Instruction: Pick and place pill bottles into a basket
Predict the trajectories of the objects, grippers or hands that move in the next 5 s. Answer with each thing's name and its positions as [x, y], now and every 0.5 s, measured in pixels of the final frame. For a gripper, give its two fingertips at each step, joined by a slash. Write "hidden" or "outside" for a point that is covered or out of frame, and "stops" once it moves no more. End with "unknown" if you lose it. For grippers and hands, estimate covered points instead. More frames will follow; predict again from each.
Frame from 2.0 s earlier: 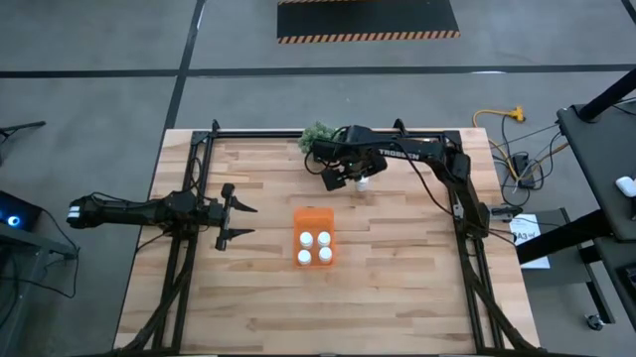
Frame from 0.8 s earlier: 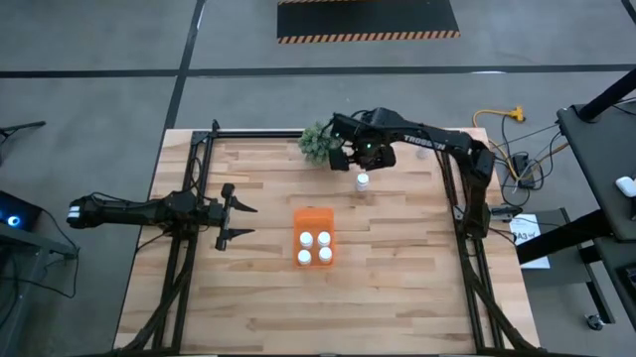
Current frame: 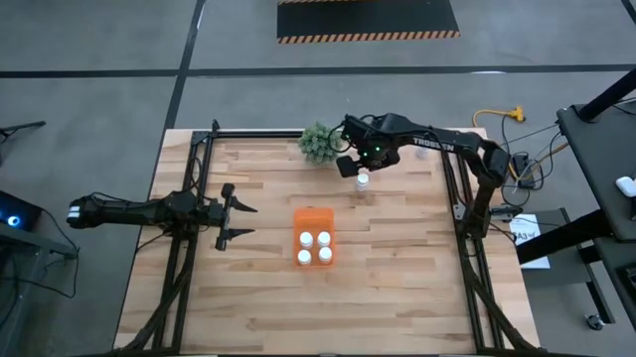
white pill bottle: [363, 182] [363, 182] [363, 182] [363, 182] [363, 182] [363, 182] [362, 184] [358, 188] [351, 196] [341, 205] hidden
right gripper: [376, 168]/[357, 173] [375, 167]/[357, 172] [375, 171]/[356, 177] [373, 174]/[355, 181] [369, 177]/[356, 182] [369, 178]/[357, 183] [368, 180]/[356, 185] [364, 183]/[353, 189] [357, 190]/[346, 196] [347, 199]/[336, 205] [339, 205]/[328, 212]

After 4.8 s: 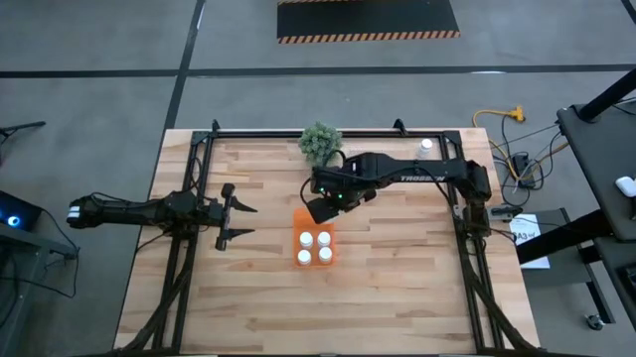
right gripper: [342, 203]/[331, 210] [334, 207]/[324, 214] [326, 213]/[316, 220] [320, 208]/[310, 216] [316, 207]/[308, 217] [312, 210]/[307, 220] [310, 212]/[306, 223] [308, 214]/[305, 225] [308, 215]/[305, 227] stops

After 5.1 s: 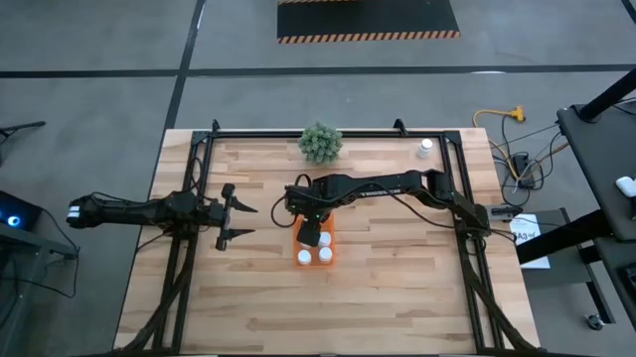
right gripper: [308, 211]/[304, 231] [309, 209]/[303, 229] [317, 206]/[309, 225] [331, 202]/[319, 217] [347, 199]/[329, 207] [385, 183]/[364, 187] [430, 162]/[409, 162] [441, 152]/[420, 152] [438, 151]/[418, 152] [437, 147]/[417, 148] [436, 145]/[416, 144]

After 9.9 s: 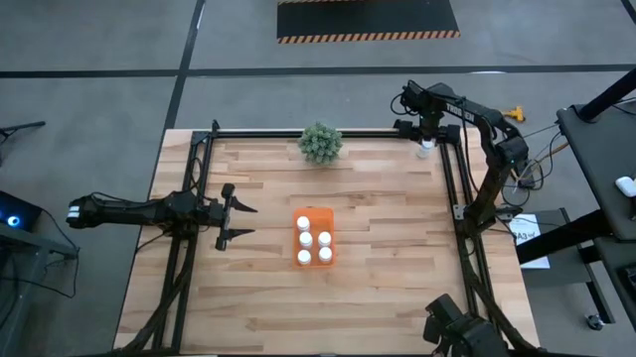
white pill bottle: [424, 149] [424, 149] [424, 149] [424, 149] [416, 153] [395, 162] [370, 177] hidden hidden [327, 216] [324, 216]
right gripper: [436, 146]/[417, 143] [435, 145]/[417, 143] [432, 145]/[419, 143] [431, 146]/[419, 144] [423, 149]/[410, 149] [401, 158]/[389, 160] [376, 172]/[364, 176] [359, 188]/[349, 195] [341, 202]/[331, 209] [333, 209]/[324, 218] [329, 210]/[320, 219]

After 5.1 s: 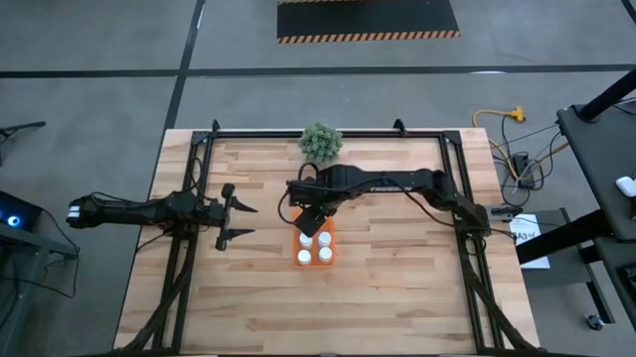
right gripper: [328, 210]/[319, 219] [325, 215]/[317, 224] [324, 217]/[316, 227] [324, 215]/[314, 228] [323, 213]/[311, 227] [321, 211]/[309, 226] [317, 210]/[304, 226] [309, 210]/[297, 227] [325, 214]/[318, 231] [340, 217]/[338, 234] [356, 220]/[359, 238]

